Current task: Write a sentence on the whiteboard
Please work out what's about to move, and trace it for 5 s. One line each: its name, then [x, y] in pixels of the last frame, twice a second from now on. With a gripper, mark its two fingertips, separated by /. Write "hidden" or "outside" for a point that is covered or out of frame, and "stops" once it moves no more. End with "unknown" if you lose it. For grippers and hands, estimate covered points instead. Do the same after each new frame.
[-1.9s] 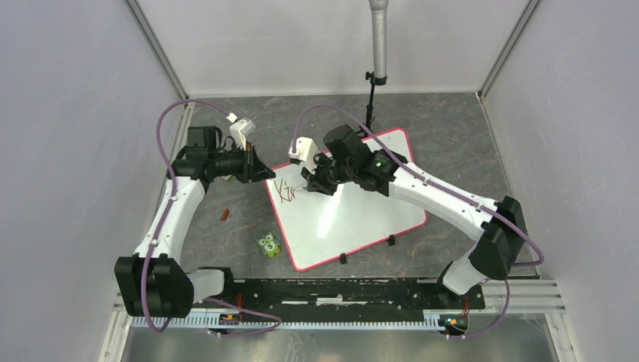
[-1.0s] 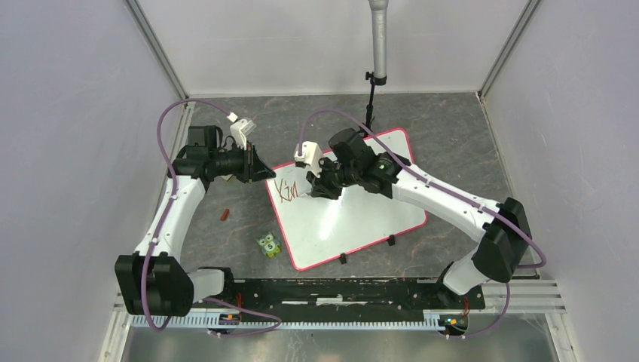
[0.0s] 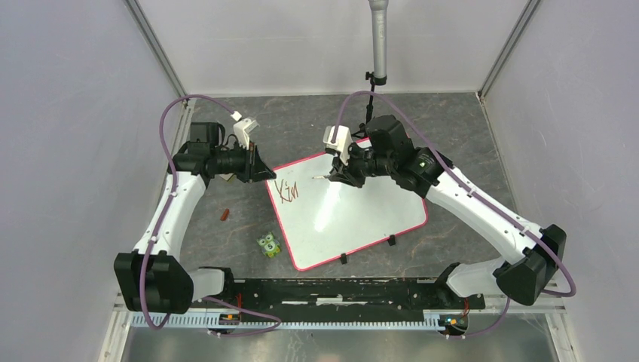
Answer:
white marker with red tip: [329, 177] [322, 183] [317, 185] [315, 185] [312, 186] [310, 186] [312, 189] [314, 185] [316, 179] [317, 186] [319, 189]
robot's right gripper: [330, 176]/[330, 173] [321, 182]/[322, 180] [317, 184]/[318, 181] [315, 184]/[316, 182] [315, 185]/[316, 182] [313, 185]/[314, 182] [315, 191]/[315, 189] [317, 186]/[318, 184] [318, 175]/[319, 172] [318, 188]/[319, 185] [321, 191]/[321, 188]

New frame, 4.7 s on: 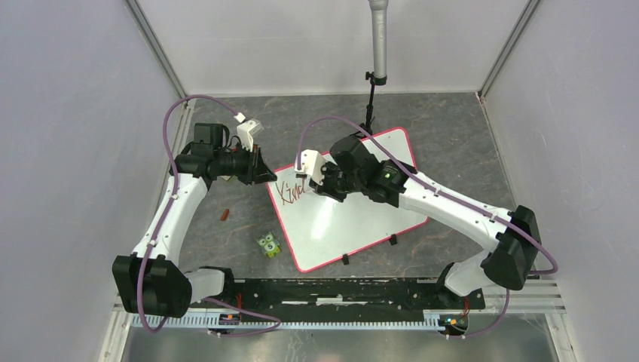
white marker with red tip: [318, 191] [321, 187] [324, 184] [325, 181] [324, 180] [324, 181] [325, 182] [326, 184] [329, 188] stops
robot's right gripper: [319, 190]/[320, 187] [322, 190]/[322, 187] [327, 182]/[327, 180] [325, 181]/[326, 178] [324, 181]/[325, 178] [325, 180]/[326, 178] [327, 190]/[328, 188] [328, 181]/[329, 179] [332, 189]/[332, 186] stops

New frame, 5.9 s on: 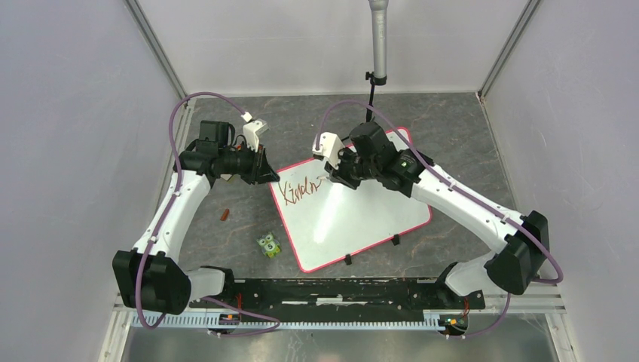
white marker with red tip: [330, 178] [333, 183] [337, 187] [337, 182] [337, 178] [338, 176] [339, 180] [339, 184] [342, 183] [345, 176] [342, 174]
robot's right gripper: [332, 177]/[333, 175] [334, 185]/[335, 182] [338, 186]/[339, 184] [339, 179]/[339, 176] [340, 174]/[341, 172] [339, 175]/[339, 172] [338, 178]/[338, 176] [343, 183]/[344, 181] [340, 186]/[341, 184] [347, 173]/[348, 170] [343, 173]/[344, 171]

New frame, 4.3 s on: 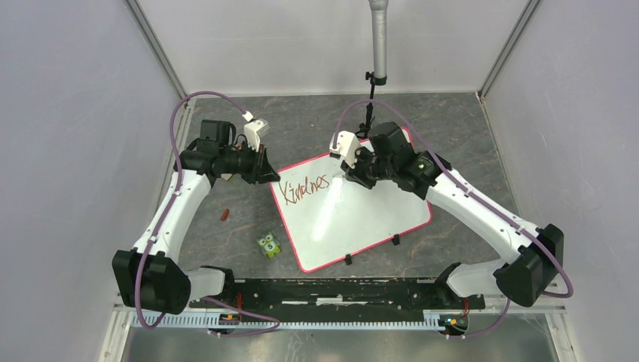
robot's right gripper: [347, 177]/[348, 174] [345, 173]/[345, 170] [343, 174]/[343, 172] [348, 179]/[349, 177] [348, 186]/[348, 183] [341, 186]/[342, 183] [359, 172]/[360, 170] stops

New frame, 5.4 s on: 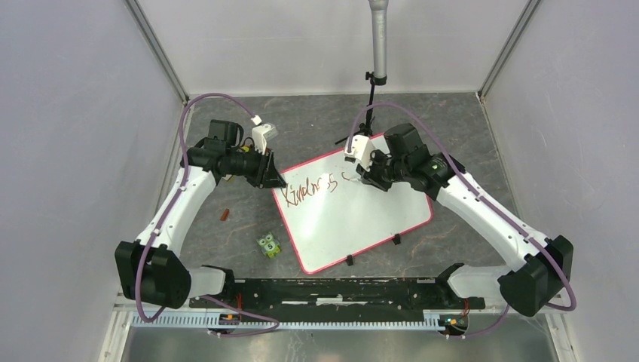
white marker with red tip: [361, 180] [359, 183] [361, 179] [365, 172] [367, 167] [365, 166] [367, 175] [371, 179] [372, 176] [373, 170] [372, 167]
robot's right gripper: [364, 179]/[364, 177] [358, 187]/[358, 184] [363, 177]/[364, 174] [365, 174]/[366, 172] [369, 167]/[370, 165] [366, 164]/[367, 162] [368, 176]/[369, 173] [371, 180]/[372, 177] [372, 172]/[373, 170] [375, 168]/[376, 166] [374, 166]/[375, 164]

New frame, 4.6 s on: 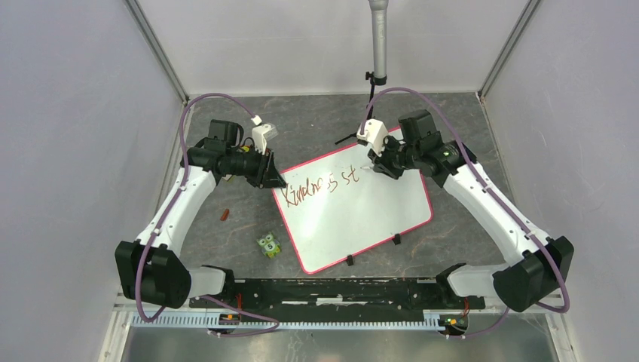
white marker with red tip: [373, 168] [372, 167] [372, 171] [374, 175] [374, 175] [375, 174] [377, 171] [383, 152] [388, 163] [384, 170] [381, 167]
robot's right gripper: [375, 167]/[376, 165] [373, 166]/[374, 164] [373, 173]/[374, 171] [375, 174]/[376, 171] [375, 166]/[376, 164] [375, 166]/[376, 164] [380, 176]/[381, 174] [377, 148]/[379, 146] [390, 166]/[392, 164] [384, 169]/[385, 166] [382, 167]/[383, 165]

